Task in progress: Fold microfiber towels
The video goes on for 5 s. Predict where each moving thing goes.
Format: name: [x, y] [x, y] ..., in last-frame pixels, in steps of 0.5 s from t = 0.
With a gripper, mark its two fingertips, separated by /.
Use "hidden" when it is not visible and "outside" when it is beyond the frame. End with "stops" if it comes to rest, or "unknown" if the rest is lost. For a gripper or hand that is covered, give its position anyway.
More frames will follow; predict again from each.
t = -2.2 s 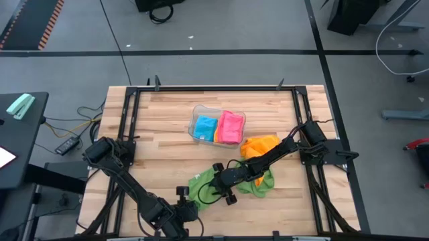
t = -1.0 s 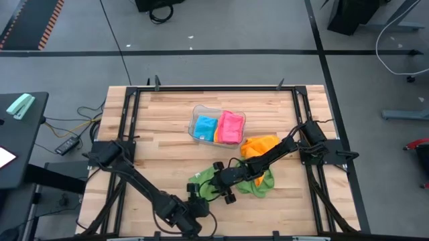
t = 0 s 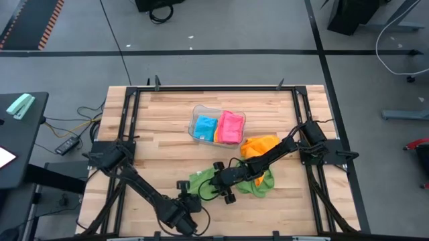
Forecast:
robot's left gripper: [192, 198]/[192, 199] [196, 200]/[196, 201] [197, 195]/[197, 197] [197, 196]/[197, 197] [196, 199]/[196, 199] [197, 195]/[197, 197] [197, 188]/[197, 191] [193, 189]/[194, 193] [190, 191]/[192, 196] [192, 192]/[192, 193] [192, 190]/[192, 190]
robot's right gripper: [212, 192]/[209, 184] [212, 192]/[209, 184] [212, 192]/[209, 184] [212, 189]/[209, 180] [214, 187]/[211, 178] [216, 182]/[214, 174] [213, 182]/[211, 174] [212, 181]/[211, 173] [213, 181]/[212, 173] [214, 179]/[213, 176] [214, 177]/[214, 177]

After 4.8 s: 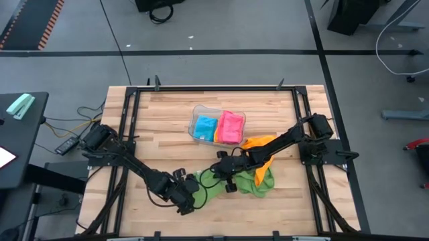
light green microfiber towel with white tag: [204, 188] [204, 185] [204, 183] [205, 178] [205, 173] stops
robot's left gripper: [193, 192]/[193, 192] [193, 187]/[193, 188] [194, 182]/[194, 183] [196, 178]/[196, 179] [192, 169]/[193, 170] [190, 164]/[191, 169] [193, 167]/[194, 175] [195, 174]/[195, 181] [197, 176]/[197, 183] [200, 178]/[201, 187] [200, 182]/[201, 190]
robot's right gripper: [214, 177]/[214, 177] [215, 174]/[215, 174] [215, 171]/[215, 171] [214, 170]/[214, 170] [214, 163]/[214, 162] [216, 161]/[215, 158] [219, 163]/[218, 155] [220, 167]/[219, 159] [218, 172]/[217, 163] [215, 177]/[213, 169] [215, 177]/[213, 169]

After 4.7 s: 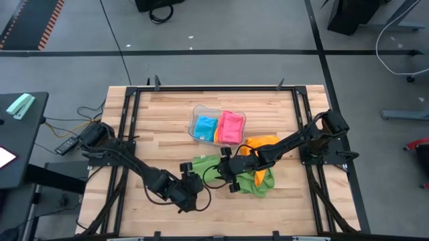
robot's left gripper: [200, 179]/[201, 188] [200, 182]/[201, 190] [199, 173]/[201, 181] [197, 176]/[199, 183] [206, 179]/[207, 189] [206, 174]/[207, 186] [203, 173]/[202, 181] [201, 177]/[201, 178] [204, 181]/[204, 183] stops
robot's right gripper: [215, 177]/[213, 169] [215, 178]/[213, 169] [213, 169]/[211, 161] [217, 168]/[216, 160] [217, 165]/[216, 156] [218, 168]/[217, 160] [218, 174]/[217, 165] [218, 176]/[216, 167] [218, 184]/[216, 175] [219, 187]/[216, 177] [217, 193]/[214, 182]

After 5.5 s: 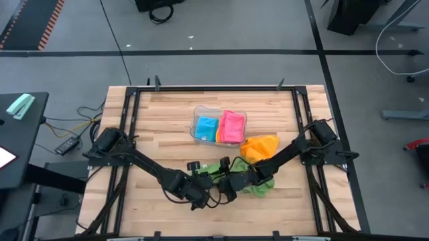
light green microfiber towel with white tag: [212, 177] [212, 179] [212, 179] [212, 179] [212, 179] [212, 179] [211, 173] [205, 178] [199, 191] [198, 194] [196, 197]
robot's left gripper: [206, 181]/[206, 183] [207, 180]/[208, 182] [208, 176]/[209, 184] [210, 170]/[212, 183] [211, 170]/[213, 179] [211, 177]/[212, 179] [206, 162]/[206, 163] [202, 170]/[202, 171] [194, 190]/[192, 200] [195, 196]/[195, 211] [207, 187]/[207, 198]
robot's right gripper: [213, 184]/[211, 174] [214, 181]/[213, 176] [216, 177]/[216, 176] [217, 175]/[217, 174] [217, 174]/[217, 173] [218, 180]/[217, 176] [225, 178]/[223, 169] [231, 172]/[230, 163] [226, 176]/[225, 167] [226, 180]/[225, 171] [226, 184]/[224, 175]

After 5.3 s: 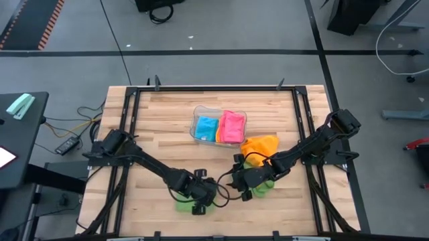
robot's left gripper: [208, 191]/[208, 199] [209, 195]/[208, 196] [200, 210]/[200, 212] [201, 226]/[200, 237] [197, 201]/[197, 210] [194, 191]/[193, 202] [195, 196]/[195, 201] [199, 203]/[199, 204] [200, 210]/[201, 212] [203, 217]/[204, 221] [199, 219]/[200, 229]
robot's right gripper: [226, 184]/[225, 174] [226, 184]/[225, 174] [226, 183]/[225, 173] [225, 183]/[224, 173] [225, 183]/[224, 174] [225, 184]/[224, 175] [225, 185]/[224, 176] [225, 185]/[224, 176] [223, 192]/[221, 183] [215, 202]/[212, 193] [213, 196]/[210, 188]

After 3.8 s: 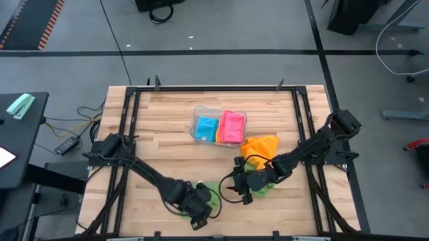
light green microfiber towel with white tag: [198, 199] [200, 198] [201, 197] [203, 196] [202, 179] [201, 179] [201, 179] [204, 182] [206, 185] [210, 188] [210, 189]
robot's left gripper: [198, 208]/[198, 209] [200, 215]/[200, 216] [207, 227]/[207, 236] [189, 198]/[191, 206] [190, 199]/[191, 206] [197, 195]/[197, 207] [193, 195]/[193, 202] [195, 200]/[195, 201] [201, 195]/[201, 196] [206, 189]/[206, 189] [207, 184]/[207, 184]
robot's right gripper: [226, 187]/[224, 177] [217, 198]/[215, 188] [214, 203]/[210, 194] [211, 185]/[209, 176] [211, 168]/[210, 159] [218, 184]/[216, 174] [220, 193]/[218, 184] [220, 205]/[216, 196] [217, 203]/[214, 193] [220, 193]/[218, 183] [221, 193]/[220, 182]

